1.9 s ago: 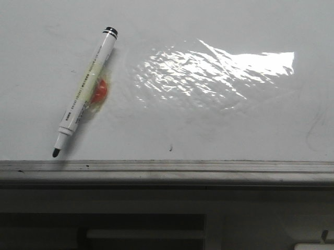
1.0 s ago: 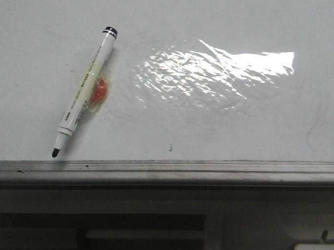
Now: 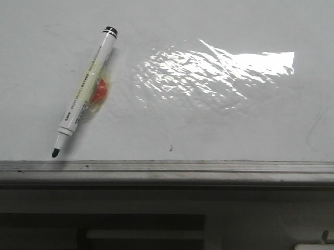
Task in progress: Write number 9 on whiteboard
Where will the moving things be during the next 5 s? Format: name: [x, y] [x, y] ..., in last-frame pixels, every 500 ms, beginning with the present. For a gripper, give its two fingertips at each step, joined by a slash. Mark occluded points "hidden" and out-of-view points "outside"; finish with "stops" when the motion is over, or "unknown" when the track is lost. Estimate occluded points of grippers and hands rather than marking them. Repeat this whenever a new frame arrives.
white marker with red magnet: [88, 89] [88, 89] [88, 89] [88, 89] [88, 89] [88, 89] [88, 89] [88, 89] [88, 89] [90, 83] [94, 74]
left gripper: outside outside outside outside outside outside outside outside [77, 122]/[62, 117] [80, 121]/[63, 115] [85, 120]/[67, 111]

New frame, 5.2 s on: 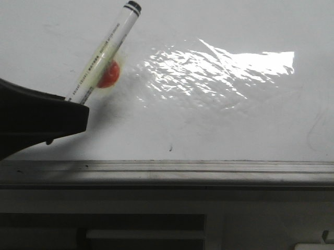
white marker with red magnet: [96, 70] [107, 94] [110, 104] [117, 95] [162, 49] hidden hidden [179, 31] [147, 57] [118, 55] [93, 61]
left gripper: [87, 119]/[68, 110] [87, 146]/[71, 123] [91, 160]/[74, 132] [86, 150]/[69, 123] [62, 80]/[48, 62] [45, 54]/[29, 40] [45, 56]/[30, 41] [56, 72]/[41, 54] [74, 91]/[59, 72] [86, 98]/[70, 82] [90, 105]/[64, 84]
right gripper: outside [140, 67]/[175, 61] [128, 66]/[158, 63] [122, 57]/[147, 56] [164, 18]/[187, 22] outside outside outside [138, 25]/[171, 35] [102, 19]/[151, 35] [76, 14]/[141, 36]

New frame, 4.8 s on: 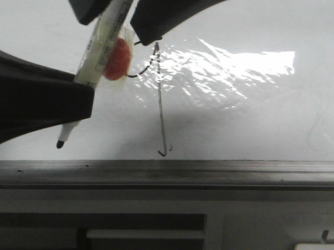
white marker with red magnet: [101, 53] [82, 73] [68, 89] [72, 89] [76, 89] [77, 90] stops
left gripper: [93, 103]/[76, 88] [85, 108]/[46, 77] [79, 113]/[22, 69] outside outside outside outside outside outside outside outside
right gripper: [80, 15]/[139, 35] [71, 13]/[145, 37] [75, 11]/[155, 37] [125, 10]/[177, 24] [175, 8]/[200, 11] [312, 35]/[326, 37] outside outside outside outside outside

